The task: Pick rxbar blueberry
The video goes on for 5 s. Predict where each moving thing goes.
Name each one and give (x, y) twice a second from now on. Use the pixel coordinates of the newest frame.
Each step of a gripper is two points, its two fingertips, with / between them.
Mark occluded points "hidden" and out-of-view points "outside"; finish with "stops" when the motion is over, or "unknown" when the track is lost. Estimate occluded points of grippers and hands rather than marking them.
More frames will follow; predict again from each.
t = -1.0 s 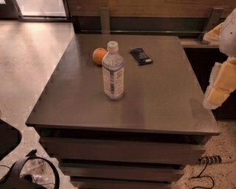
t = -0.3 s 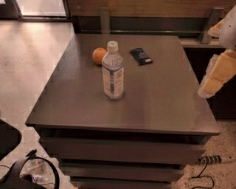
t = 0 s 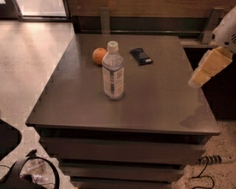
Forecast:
robot gripper with yellow fingers: (192, 85)/(215, 32) (179, 76)/(214, 39) (169, 70)/(209, 45) (165, 56)/(203, 40) (161, 52)/(198, 38) (155, 51)/(191, 39) (147, 52)/(182, 40) (139, 52)/(172, 41) (130, 51)/(163, 41) (128, 52)/(160, 42) (128, 55)/(158, 44)

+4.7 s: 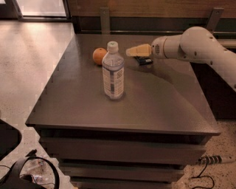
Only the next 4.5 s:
dark blue snack bar: (141, 56) (141, 56) (141, 56) (141, 56) (141, 56) (141, 56) (142, 55) (141, 53) (143, 46) (145, 41)
robot gripper with yellow fingers: (128, 53)/(159, 42) (128, 56)/(158, 45) (128, 60)/(158, 48) (129, 62)/(157, 50) (129, 61)/(155, 50) (131, 60)/(152, 51) (135, 58)/(148, 51) (137, 55)/(144, 50) (138, 47)/(145, 43) (141, 42)/(147, 38)

